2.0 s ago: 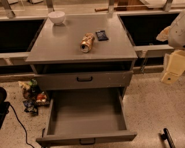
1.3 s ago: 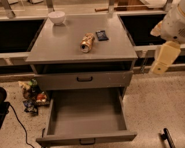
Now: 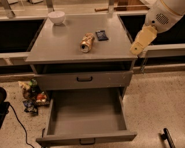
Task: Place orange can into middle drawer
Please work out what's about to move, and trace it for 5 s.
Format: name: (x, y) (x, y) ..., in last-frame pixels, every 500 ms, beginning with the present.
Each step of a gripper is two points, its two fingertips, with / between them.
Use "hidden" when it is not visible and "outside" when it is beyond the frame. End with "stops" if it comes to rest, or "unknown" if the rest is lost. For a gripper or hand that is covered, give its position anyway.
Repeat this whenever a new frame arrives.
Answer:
orange can: (88, 42) (88, 42) (88, 42) (88, 42) (88, 42) (88, 42) (88, 42) (88, 42) (88, 42) (89, 42) (93, 41)
robot gripper: (132, 56)/(141, 30) (121, 47)/(139, 29) (112, 40)/(137, 29) (105, 37)/(136, 30) (102, 36)/(133, 30) (91, 31)/(124, 30) (81, 29)/(114, 31) (77, 34)/(109, 36) (76, 38)/(106, 41) (80, 43)/(102, 45) (85, 43)/(100, 45)

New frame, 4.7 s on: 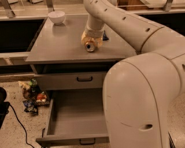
orange can: (91, 42) (94, 40) (96, 38) (96, 36) (92, 36) (87, 50) (82, 64) (79, 80) (80, 100) (79, 101) (80, 105)
robot gripper: (83, 44)/(99, 47) (86, 42)/(101, 44) (88, 39)/(103, 42) (89, 38)/(104, 39) (86, 39)/(103, 38) (81, 54)/(96, 51) (76, 69)/(90, 64) (73, 86)/(86, 79) (76, 106)/(85, 98) (76, 107)/(84, 99) (77, 112)/(85, 103)

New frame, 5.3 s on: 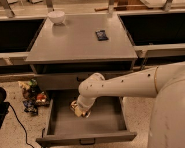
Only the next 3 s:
orange can: (80, 109) (82, 112) (82, 114) (82, 115) (83, 115) (82, 120) (82, 124)
robot gripper: (78, 116)/(85, 108) (80, 118)/(86, 110) (80, 120)/(86, 112) (80, 121)/(86, 113) (80, 121)/(86, 113) (79, 123)/(90, 111) (77, 124)/(94, 108)

